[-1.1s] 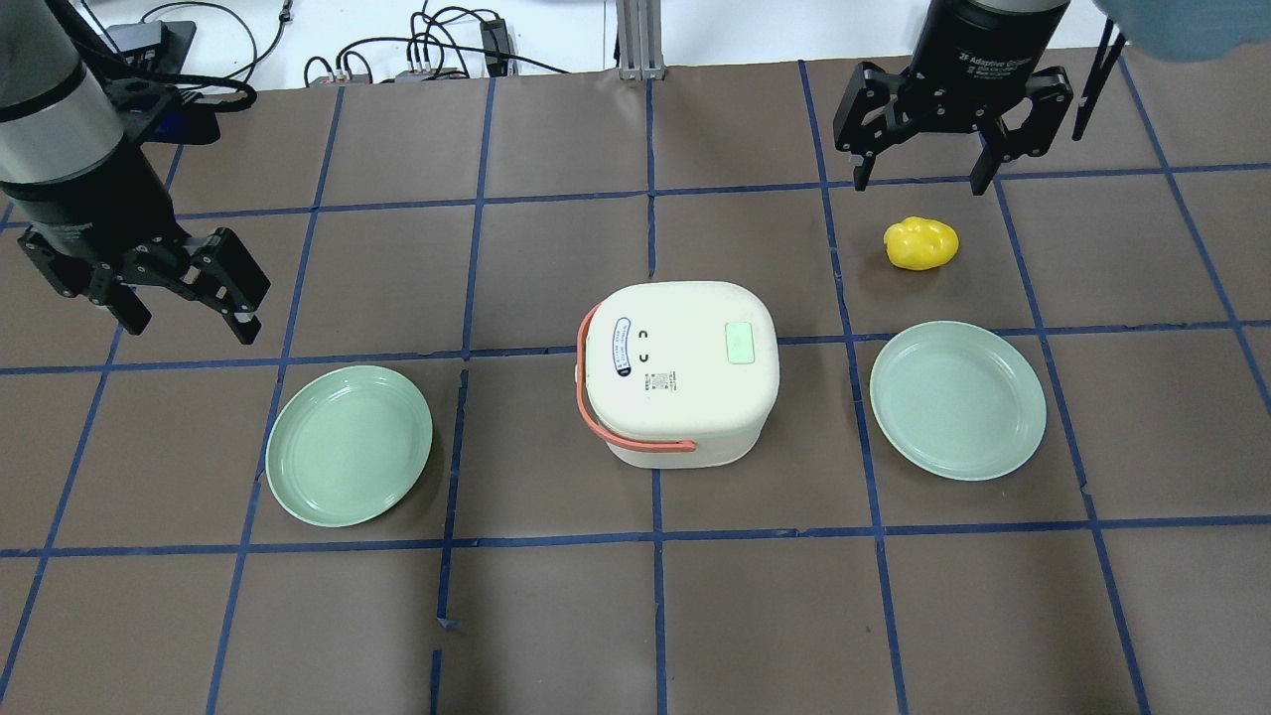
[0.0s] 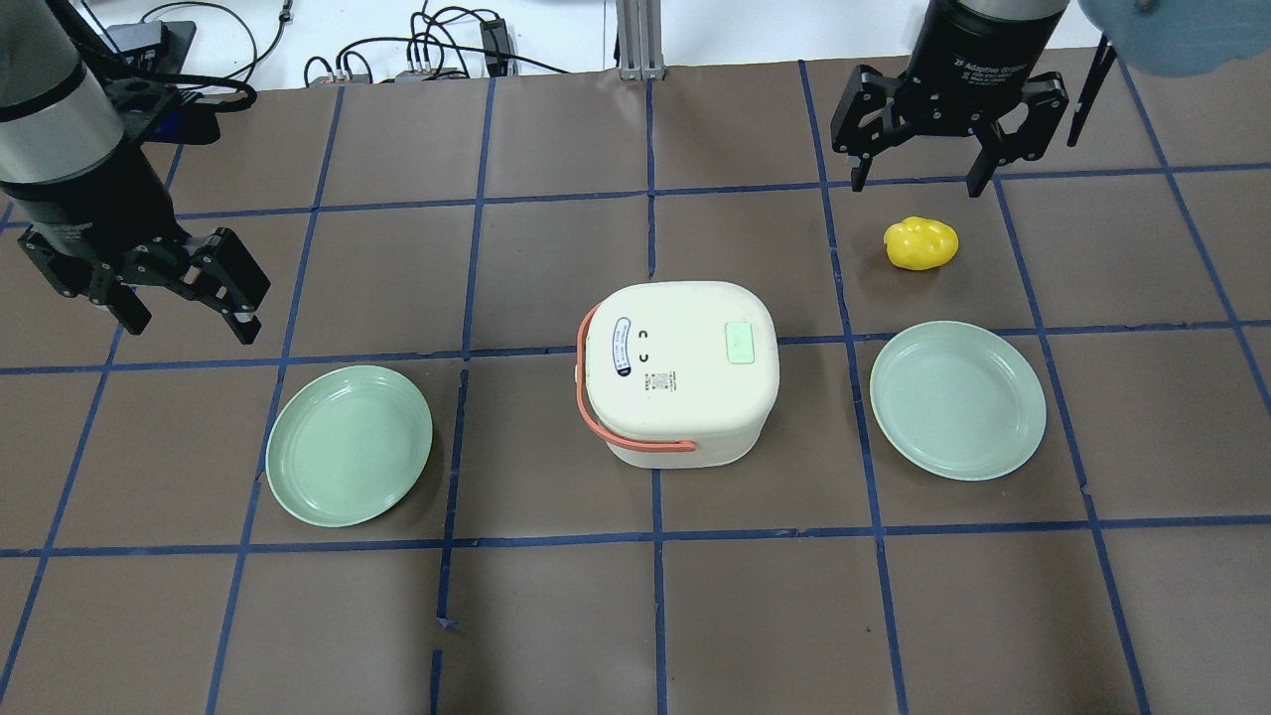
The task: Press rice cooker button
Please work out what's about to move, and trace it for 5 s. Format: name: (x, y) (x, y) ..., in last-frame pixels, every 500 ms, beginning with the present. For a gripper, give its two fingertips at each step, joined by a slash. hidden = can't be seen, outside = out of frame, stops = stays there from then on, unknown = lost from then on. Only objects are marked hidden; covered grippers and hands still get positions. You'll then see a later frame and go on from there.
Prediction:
robot's right gripper: (850, 179)/(956, 185) (768, 201)/(871, 206) (720, 234)/(820, 235) (716, 287)/(763, 289) (736, 298)/(736, 298) (739, 317)/(739, 317) (744, 339)/(744, 339) stops

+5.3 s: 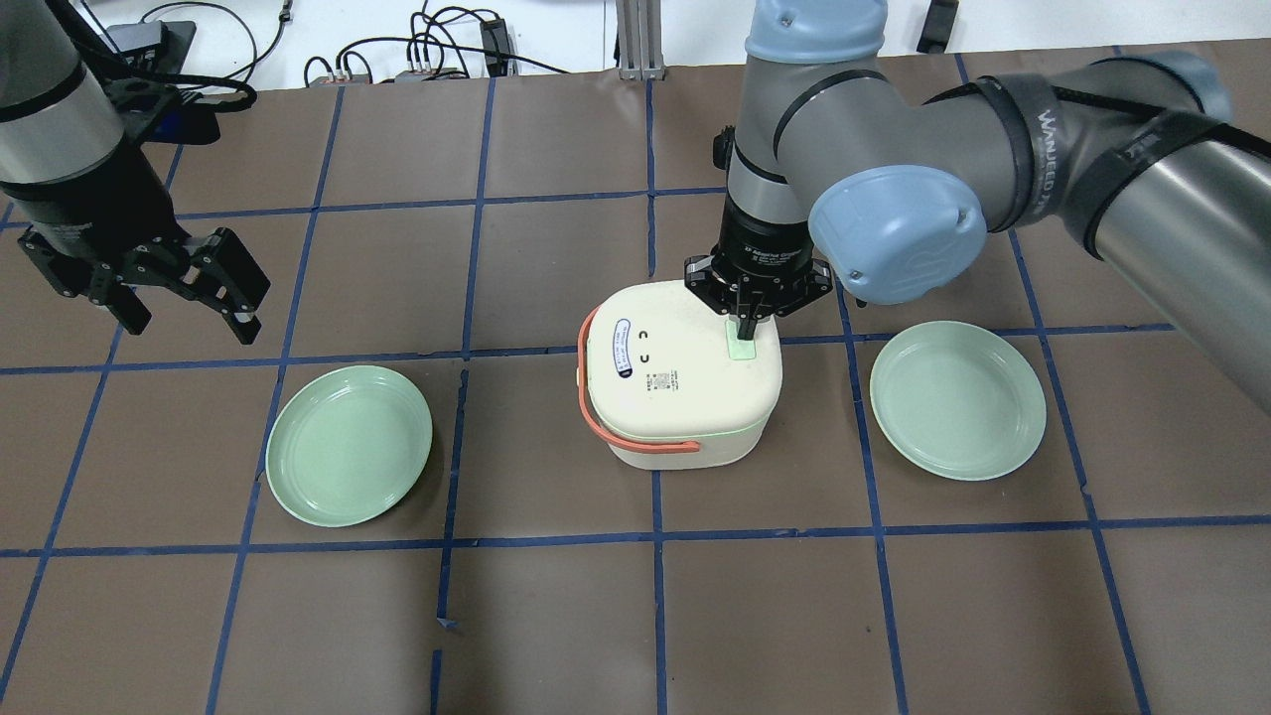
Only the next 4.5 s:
robot's right gripper: (746, 328)/(747, 328) (757, 245)/(799, 245) (812, 182)/(913, 177) (827, 174)/(929, 165) stops

